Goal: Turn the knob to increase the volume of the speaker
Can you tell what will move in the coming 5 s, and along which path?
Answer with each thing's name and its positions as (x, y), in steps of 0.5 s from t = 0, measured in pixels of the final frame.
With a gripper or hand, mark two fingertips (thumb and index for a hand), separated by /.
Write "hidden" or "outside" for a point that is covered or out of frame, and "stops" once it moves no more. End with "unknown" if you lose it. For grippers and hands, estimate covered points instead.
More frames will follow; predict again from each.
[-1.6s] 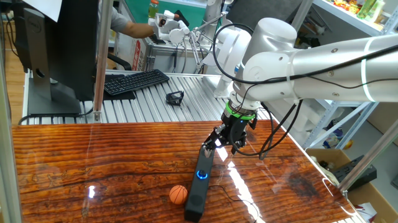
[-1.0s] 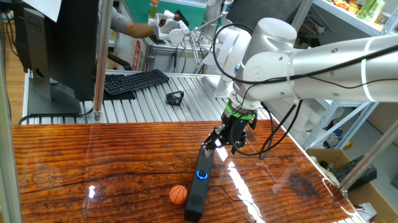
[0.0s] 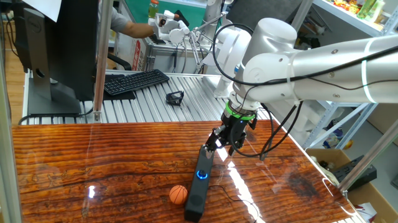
gripper: (206, 156)/(231, 153) (212, 158)/(222, 157) (217, 158)/(218, 158) (217, 158)/(217, 158) (217, 158)/(217, 158) (217, 158)/(217, 158) (215, 158)/(215, 158) (214, 158)/(214, 158) (214, 158)/(214, 158) (213, 157)/(213, 157) (210, 158)/(210, 158)

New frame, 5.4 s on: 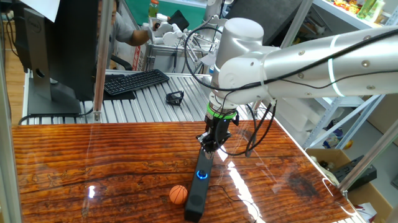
operator's hand: (155, 27)/(159, 25) (154, 30)/(158, 28) (154, 33)/(157, 31) (153, 35)/(157, 33) (153, 36)/(157, 34) (153, 36)/(157, 34) (153, 35)/(157, 33) (153, 34)/(157, 32) (153, 32)/(157, 30) (153, 30)/(157, 28) (155, 28)/(159, 26)

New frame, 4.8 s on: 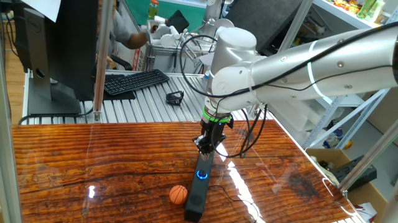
operator's hand: (154, 30)/(157, 27) (158, 26)/(162, 24) (162, 22)/(167, 20) (163, 23)/(167, 20) (165, 23)/(168, 20) (165, 23)/(169, 20) (165, 23)/(169, 21) (165, 24)/(169, 22) (165, 25)/(169, 24) (163, 26)/(166, 24) (161, 27)/(165, 25)

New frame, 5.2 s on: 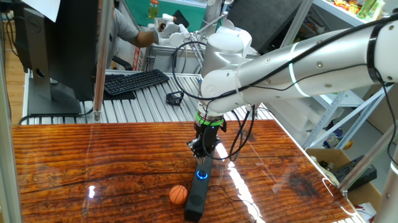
operator's hand: (161, 27)/(165, 25) (160, 29)/(164, 27) (159, 31)/(164, 29) (159, 32)/(163, 30) (159, 33)/(163, 31) (159, 34)/(163, 32) (159, 35)/(163, 33) (159, 35)/(163, 33) (157, 36)/(161, 34) (152, 35)/(156, 32) (149, 32)/(153, 30)

